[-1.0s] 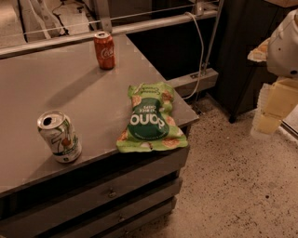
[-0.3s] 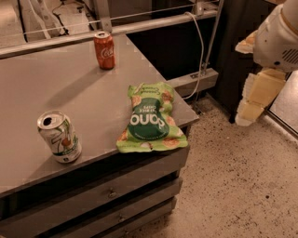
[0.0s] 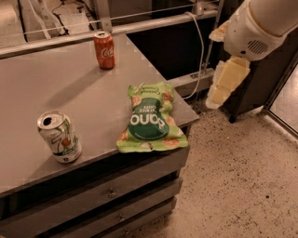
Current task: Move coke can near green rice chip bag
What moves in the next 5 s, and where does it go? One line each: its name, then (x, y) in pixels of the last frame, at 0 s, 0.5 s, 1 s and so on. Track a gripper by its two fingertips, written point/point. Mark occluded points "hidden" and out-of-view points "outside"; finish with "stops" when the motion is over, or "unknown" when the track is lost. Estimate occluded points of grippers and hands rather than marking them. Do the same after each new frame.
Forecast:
robot gripper: (211, 106)/(210, 37) (178, 93)/(184, 29) (162, 85)/(172, 25) (151, 73)/(167, 18) (139, 61)/(162, 12) (120, 52)/(148, 8) (109, 47)/(138, 9) (105, 47)/(135, 12) (102, 47)/(131, 17) (96, 51)/(124, 26) (91, 55)/(117, 34)

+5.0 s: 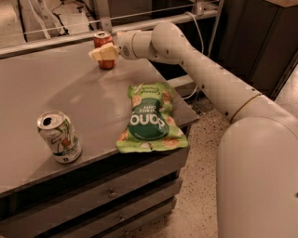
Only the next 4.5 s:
red coke can: (105, 51) (103, 49) (102, 44) (106, 38) (121, 46) (137, 56) (151, 63) (157, 68) (158, 69) (160, 75)
robot gripper: (91, 55)/(117, 34) (93, 49)/(108, 36) (95, 44)/(109, 31) (100, 39)/(113, 24) (115, 46)/(128, 32) (132, 56)/(144, 41) (147, 63)/(159, 48) (152, 69)/(165, 54) (152, 69)/(165, 54) (152, 80)/(172, 49)

